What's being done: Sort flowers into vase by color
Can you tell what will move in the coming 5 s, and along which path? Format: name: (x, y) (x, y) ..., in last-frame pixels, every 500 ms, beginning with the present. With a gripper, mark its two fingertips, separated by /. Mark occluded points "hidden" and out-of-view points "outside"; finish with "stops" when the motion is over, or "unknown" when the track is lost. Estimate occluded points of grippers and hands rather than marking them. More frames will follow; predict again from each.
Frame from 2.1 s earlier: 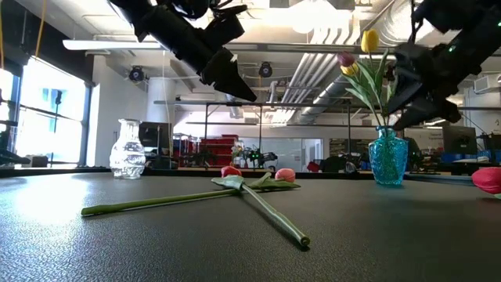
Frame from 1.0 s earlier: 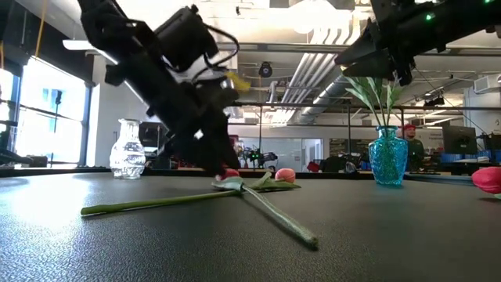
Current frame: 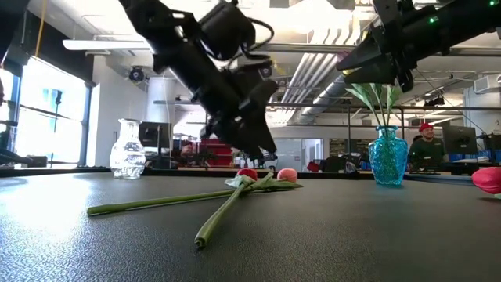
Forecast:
salmon pink tulip: (214, 194) (219, 194) (220, 174) (220, 92) (191, 63) (172, 58) (159, 69) (146, 80) (142, 100) (143, 106) (143, 107)
red tulip: (233, 197) (231, 195) (227, 193) (189, 181) (177, 181) (172, 181) stops
left gripper: (260, 161)/(276, 155) (271, 181)/(290, 178) (280, 158)/(288, 154) (280, 62)/(286, 57) (224, 22)/(230, 18) (193, 14)/(197, 10) (177, 27)/(179, 22) (162, 41)/(160, 34) (164, 66)/(158, 59) (168, 67)/(156, 58) (169, 73)/(160, 65)
right gripper: (344, 80)/(336, 67) (345, 79)/(338, 65) (346, 81)/(339, 68) (349, 85)/(342, 73) (350, 89)/(343, 76) (351, 91)/(344, 79) (353, 93)/(345, 82) (354, 95)/(346, 85) (357, 99)/(349, 90) (347, 86)/(340, 77) (340, 75)/(332, 67)

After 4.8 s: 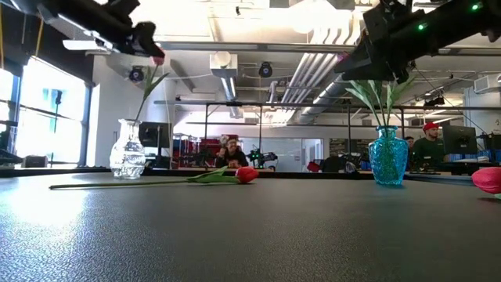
red tulip: (172, 181) (172, 181) (172, 181) (172, 181) (176, 170) (179, 159) (169, 125) (155, 85) (141, 46) (141, 45) (145, 54)
left gripper: (165, 56)/(154, 47) (174, 98)/(168, 91) (183, 140)/(182, 135) (193, 182)/(196, 179) (196, 171)/(200, 167) (200, 160)/(204, 156) (185, 126)/(188, 121) (166, 86)/(167, 80) (146, 46)/(145, 39) (146, 41)/(143, 36) (150, 46)/(147, 42)
right gripper: (341, 78)/(333, 70) (337, 72)/(329, 63) (333, 67)/(325, 57) (330, 61)/(321, 50) (331, 47)/(323, 36) (332, 33)/(326, 22) (332, 29)/(326, 17) (332, 28)/(326, 15) stops

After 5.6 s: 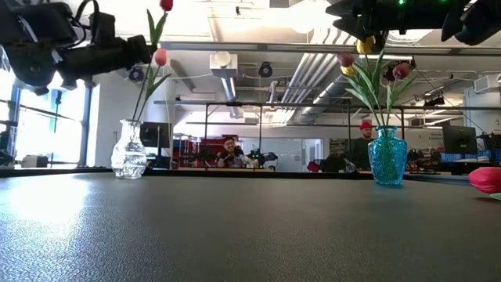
red tulip: (149, 65) (141, 88) (141, 107) stops
left gripper: (156, 52)/(150, 49) (152, 63)/(141, 54) (151, 50)/(138, 44) (155, 27)/(148, 22) (169, 33)/(171, 26) (177, 60)/(179, 56) (204, 62)/(204, 52) (218, 37)/(218, 26) (218, 40)/(218, 30) stops
right gripper: (332, 23)/(325, 11) (332, 23)/(325, 11) (328, 23)/(321, 10) (318, 25)/(313, 10) (295, 33)/(292, 17) (251, 49)/(250, 31) (285, 96)/(277, 83) (450, 130)/(428, 126) (499, 177)/(494, 170) (499, 197)/(499, 193) (499, 196)/(499, 193)

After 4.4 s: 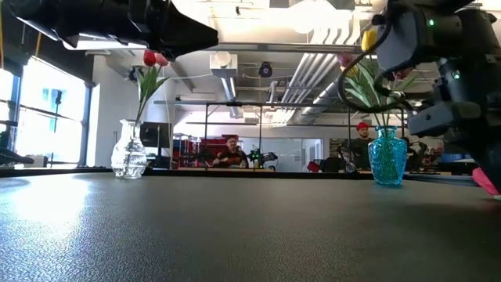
red tulip with drooping leaf: (490, 183) (487, 183) (485, 184) (484, 184) (494, 183) (426, 136) (358, 90) (292, 52) (256, 45) (222, 50) (209, 58)
left gripper: (218, 42)/(218, 32) (218, 43)/(218, 33) (218, 45)/(218, 34) (218, 45)/(218, 34) (218, 49)/(218, 38) (218, 49)/(217, 38) (218, 50)/(217, 38) (218, 46)/(216, 35) (217, 10)/(213, 6) (216, 0)/(212, 0) (210, 0)/(206, 0)
right gripper: (499, 197)/(499, 193) (499, 197)/(499, 193) (499, 196)/(499, 192) (499, 196)/(499, 193) (499, 194)/(499, 192) (420, 126)/(419, 123) (339, 58)/(337, 55) outside outside (213, 0)/(210, 0) (202, 0)/(199, 0)

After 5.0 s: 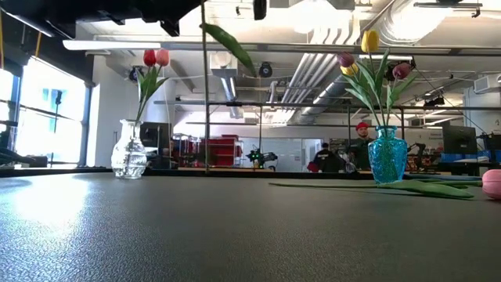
red tulip with drooping leaf: (209, 58) (211, 59) (212, 53) (208, 54) (199, 72) (171, 63) (146, 53) (142, 63) (140, 84) (143, 105) (144, 105)
left gripper: (210, 0)/(206, 0) (205, 0)/(201, 0) (202, 0)/(199, 0) (203, 0)/(201, 0) (205, 23)/(204, 20) (179, 23)/(179, 19) (159, 11)/(159, 8) (154, 26)/(151, 23) (150, 47)/(144, 40) (142, 52)/(141, 43) (140, 46)/(148, 36)
right gripper: (202, 0)/(199, 0) outside (199, 2)/(197, 0) (193, 20)/(191, 13) (200, 41)/(196, 33) (223, 70)/(218, 60) (227, 78)/(220, 70) (231, 89)/(225, 82) (232, 95)/(227, 89) (250, 105)/(245, 102) (320, 139)/(315, 139)

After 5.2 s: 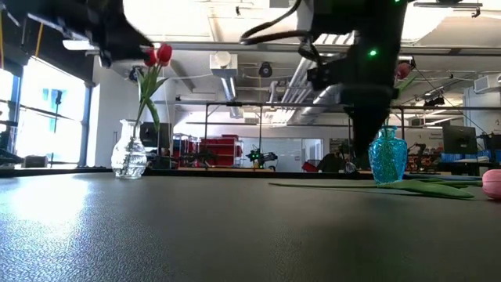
light pink tulip: (407, 186) (413, 187) (399, 179) (357, 140) (307, 103) (265, 68) (263, 67) (265, 69) (265, 69) (261, 71) (253, 76)
left gripper: (149, 58)/(153, 45) (155, 70)/(155, 60) (159, 81)/(157, 74) (167, 77)/(169, 71) (173, 77)/(179, 67) (195, 84)/(201, 69) (225, 92)/(228, 73) (238, 79)/(239, 64) (241, 81)/(243, 70) (242, 87)/(242, 77) (243, 95)/(245, 89)
right gripper: (361, 157)/(356, 155) (443, 198)/(439, 195) (427, 186)/(423, 183) (381, 146)/(377, 144) (324, 105)/(320, 103) (268, 64)/(264, 62) (270, 63)/(265, 61) (272, 65)/(267, 63) (272, 65)/(267, 62) (273, 63)/(265, 59) (274, 59)/(261, 53)

